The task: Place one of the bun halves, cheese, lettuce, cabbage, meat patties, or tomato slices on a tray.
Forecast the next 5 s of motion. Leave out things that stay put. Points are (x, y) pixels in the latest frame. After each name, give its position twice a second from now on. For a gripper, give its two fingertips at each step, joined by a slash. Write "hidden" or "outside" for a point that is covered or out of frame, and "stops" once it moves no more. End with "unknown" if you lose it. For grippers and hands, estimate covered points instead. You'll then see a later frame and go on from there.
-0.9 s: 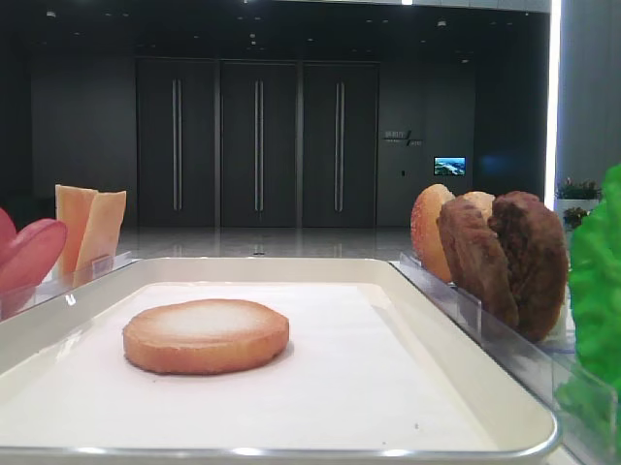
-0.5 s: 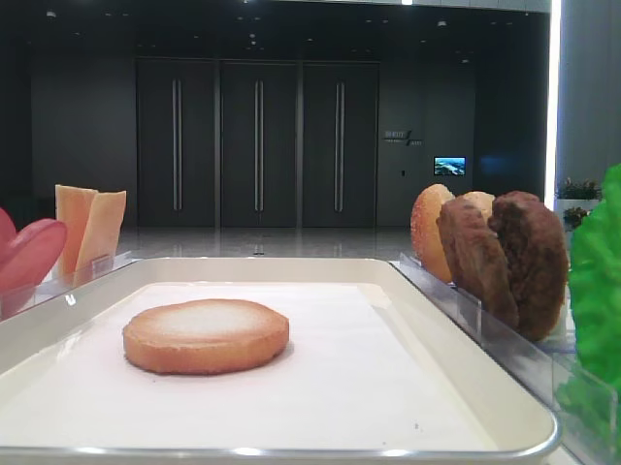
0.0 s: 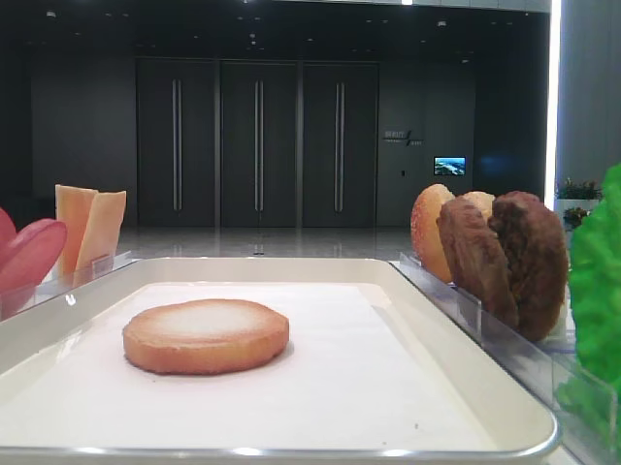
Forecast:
green lettuce leaf: (613, 274) (613, 274) (613, 274) (613, 274) (613, 274) (609, 257) (525, 164) (340, 115) (175, 178) (119, 221) (147, 247)
black robot gripper: outside outside outside outside outside (608, 153)/(619, 163) (604, 128)/(619, 138) (277, 71)/(303, 64) (183, 92)/(206, 91) (131, 137)/(154, 136) (159, 168)/(181, 163)

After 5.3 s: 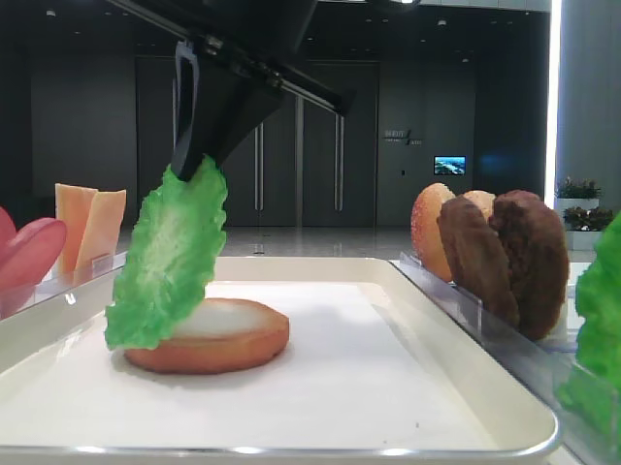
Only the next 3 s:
green lettuce leaf: (169, 256) (172, 315) (172, 324) stops
black robot gripper: (181, 179)/(204, 172) (206, 185)/(252, 190) outside outside outside outside outside

